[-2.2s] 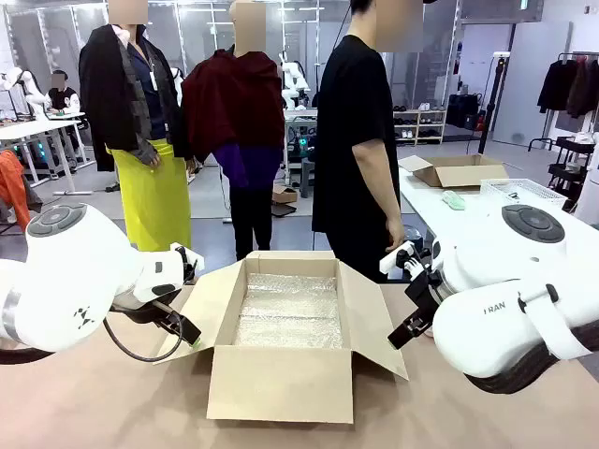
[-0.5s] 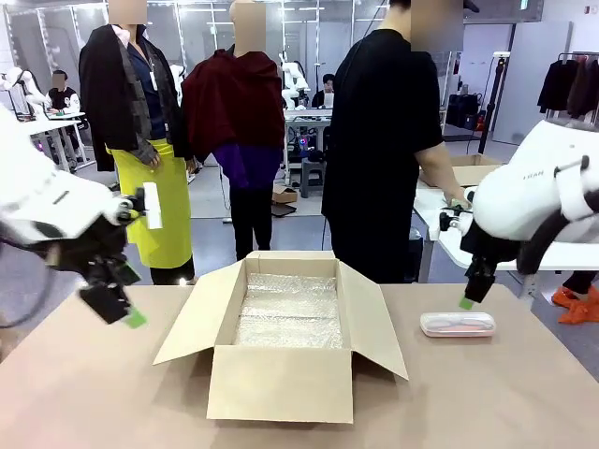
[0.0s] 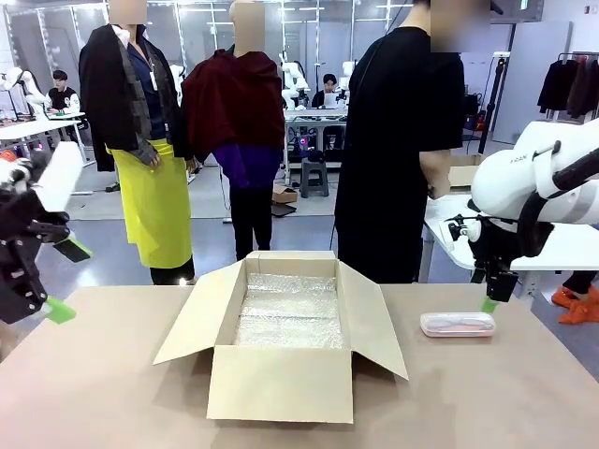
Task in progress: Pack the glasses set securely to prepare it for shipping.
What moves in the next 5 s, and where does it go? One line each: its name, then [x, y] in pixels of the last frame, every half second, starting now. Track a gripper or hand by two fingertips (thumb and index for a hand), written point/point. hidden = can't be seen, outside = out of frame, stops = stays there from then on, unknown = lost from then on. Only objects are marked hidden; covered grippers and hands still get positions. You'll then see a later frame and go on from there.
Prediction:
pink glasses case: [458, 325] [458, 325] [458, 325] [458, 325] [458, 325] [458, 325] [458, 325] [456, 321] [458, 302] [460, 277] [406, 265]
green glasses case: hidden [451, 176] hidden hidden [441, 156] [439, 158] [437, 158] [431, 159] [423, 156] hidden hidden
hand on the right: [442, 194]/[435, 200] [446, 181]/[442, 192] outside [489, 137]/[493, 141] [461, 142]/[461, 150] [442, 146]/[438, 155] [440, 145]/[439, 154] [440, 155]/[436, 166] [428, 153]/[430, 166] [413, 159]/[417, 171] [414, 166]/[422, 173]
hand on the left: outside outside outside outside [426, 159]/[432, 165] [421, 160]/[430, 167] [419, 162]/[431, 168] [414, 163]/[425, 169] [410, 162]/[417, 170] [404, 166]/[409, 176] [407, 169]/[412, 177]
robot's left gripper: [70, 317]/[87, 261] [73, 320]/[90, 264] [73, 319]/[90, 264] [73, 306]/[87, 259] stops
robot's right gripper: [476, 285]/[485, 311] [479, 284]/[489, 310] [476, 300]/[491, 323] [473, 305]/[490, 328] [463, 311]/[480, 333] [453, 311]/[468, 335] [450, 318]/[461, 339] [451, 324]/[456, 334] [452, 313]/[459, 329] [455, 277]/[464, 291] [414, 260]/[421, 273]

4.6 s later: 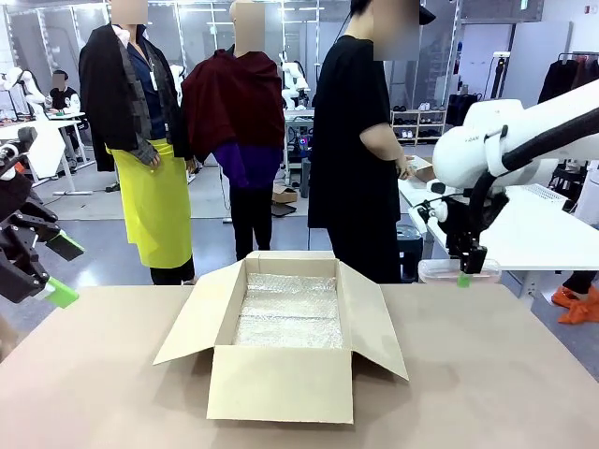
pink glasses case: [460, 271] [393, 264] [334, 267] [305, 282] [299, 292] [299, 296] [298, 300] stops
green glasses case: hidden [424, 164] hidden hidden hidden hidden hidden hidden hidden [461, 324] [461, 324]
hand on the right: [410, 164]/[413, 175] [415, 167]/[425, 172] outside outside outside outside [432, 285]/[440, 295] outside outside [390, 248]/[398, 252] [437, 227]/[447, 224]
hand on the left: [402, 168]/[407, 178] [408, 169]/[414, 176] outside outside outside outside [422, 178]/[437, 184] [420, 177]/[434, 183] [418, 177]/[431, 182] outside [427, 177]/[438, 183]
robot's right gripper: [453, 273]/[461, 287] [397, 260]/[403, 272] [324, 272]/[327, 284] [306, 283]/[307, 294] [294, 296]/[295, 308] [297, 290]/[297, 307] [297, 289]/[298, 307] [297, 289]/[298, 307] [297, 289]/[298, 307] [308, 264]/[305, 281] [346, 251]/[332, 268]

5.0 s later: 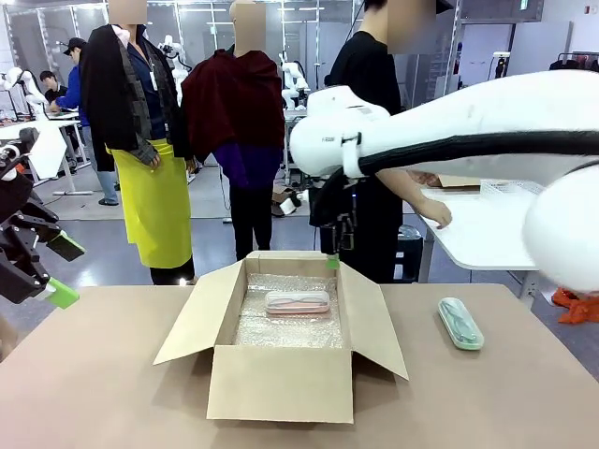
open brown cardboard box: [457, 171] [457, 171] [457, 171] [457, 171] [457, 171] [457, 171] [457, 171] [457, 171] [457, 171] [455, 171] [440, 168]
clear bubble wrap sheet: [451, 221] [451, 221] [451, 221] [447, 222] [444, 224] [447, 230] [447, 238] hidden hidden hidden hidden
hand on the right: [437, 227]/[447, 224] [439, 226]/[448, 223] [441, 224]/[449, 223] [456, 203]/[464, 203] [470, 193]/[478, 196] [477, 230]/[488, 233] [468, 244]/[477, 245] [457, 245]/[467, 246] [447, 243]/[456, 243] [438, 240]/[447, 240] [440, 227]/[449, 224]
hand on the left: [427, 177]/[438, 183] outside outside outside outside outside [448, 188]/[456, 194] [442, 185]/[452, 185] [434, 181]/[447, 175] [427, 179]/[443, 166] [406, 157]/[412, 163]
robot's right gripper: [346, 251]/[332, 268] [419, 257]/[394, 270] [474, 265]/[439, 271] [494, 271]/[454, 273] [495, 271]/[454, 274] [494, 271]/[454, 274] [490, 297]/[450, 297] [485, 317]/[445, 314] [482, 329]/[442, 325] [478, 333]/[440, 329] [468, 336]/[447, 333]

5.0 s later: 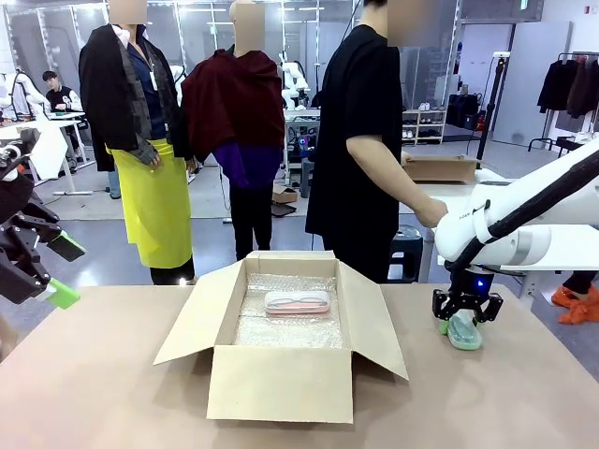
green glasses case: [461, 325] [462, 317] [463, 292] [452, 268] [408, 260] [340, 274] [301, 294] [291, 315] [291, 329] stops
open brown cardboard box: [440, 168] [450, 150] [457, 166] [463, 192] [465, 199] [465, 198] [465, 198] hidden hidden hidden hidden
hand on the right: [440, 227]/[449, 224] [449, 219]/[459, 217] [451, 206]/[462, 205] [455, 162]/[466, 163] outside [452, 91]/[463, 84] outside outside outside outside outside
hand on the left: [406, 157]/[412, 163] [410, 134]/[414, 142] [414, 144]/[421, 147] [417, 166]/[426, 167] outside [410, 113]/[420, 110] outside outside outside outside outside
robot's right gripper: [468, 336]/[447, 333] [471, 333]/[445, 330] [475, 296]/[448, 295] [465, 278]/[439, 282] [424, 253]/[415, 267] [343, 276]/[341, 292] [306, 294]/[305, 309] [298, 314]/[296, 328] [299, 322]/[295, 341] [301, 315]/[297, 335] [302, 316]/[298, 336]

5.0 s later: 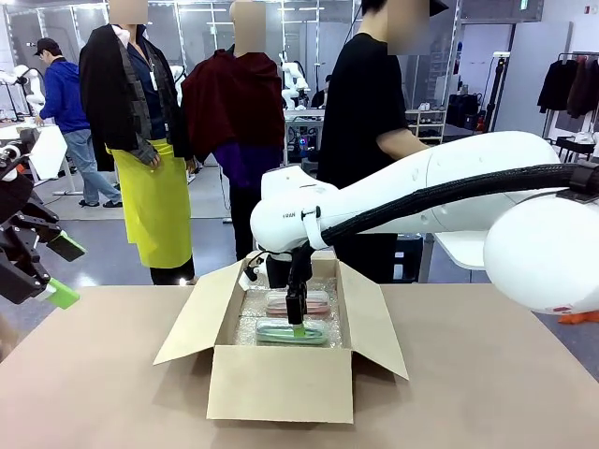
hand on the right: outside outside outside outside outside [446, 192]/[457, 195] [442, 196]/[456, 198] [428, 191]/[436, 191] [410, 217]/[420, 217] [392, 243]/[403, 244] [365, 260]/[376, 262]
robot's left gripper: [73, 302]/[82, 258] [73, 302]/[82, 258] [73, 302]/[82, 258] [85, 274]/[84, 243] [121, 246]/[105, 243] [142, 256]/[118, 260] [147, 256]/[122, 262] [145, 255]/[120, 264] [150, 263]/[130, 285] [163, 285]/[147, 315] [177, 294]/[165, 328]
robot's right gripper: [302, 316]/[298, 336] [302, 316]/[298, 336] [303, 316]/[298, 336] [312, 278]/[307, 299] [370, 252]/[361, 274] [457, 270]/[436, 288] [480, 277]/[456, 293] stops

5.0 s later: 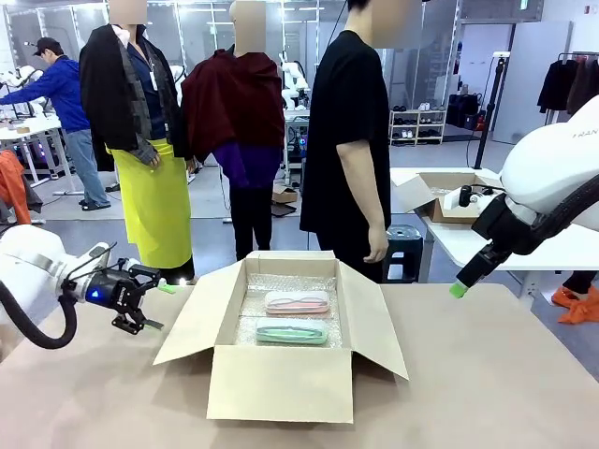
pink glasses case: [298, 302] [298, 302] [298, 302] [298, 302] [297, 302] [295, 302] [293, 301] [250, 300] [206, 302] [180, 301] [176, 300]
green glasses case: [292, 332] [292, 332] [292, 332] [292, 332] [291, 332] [289, 331] [287, 330] [241, 328] [193, 330] [166, 328] [163, 328]
open cardboard box lined with bubble wrap: [285, 332] [285, 332] [285, 332] [285, 332] [283, 332] [280, 331] [277, 329] [227, 327] [175, 328] [148, 327] [143, 327]
hand on the right: [365, 260]/[376, 262] [373, 256]/[384, 258] [374, 258]/[386, 260] [376, 261]/[387, 262] [378, 262]/[389, 263] [379, 262]/[390, 262] [381, 262]/[392, 262] [387, 261]/[398, 261] [394, 261]/[406, 260] [401, 257]/[413, 256] [416, 227]/[425, 225]
robot's left gripper: [177, 294]/[165, 328] [187, 298]/[180, 334] [187, 295]/[184, 332] [188, 298]/[187, 329] [191, 307]/[190, 320] [191, 311]/[191, 311] [188, 306]/[188, 307] [144, 299]/[144, 300] [81, 303]/[81, 304] [48, 306]/[48, 307] [43, 283]/[42, 315]

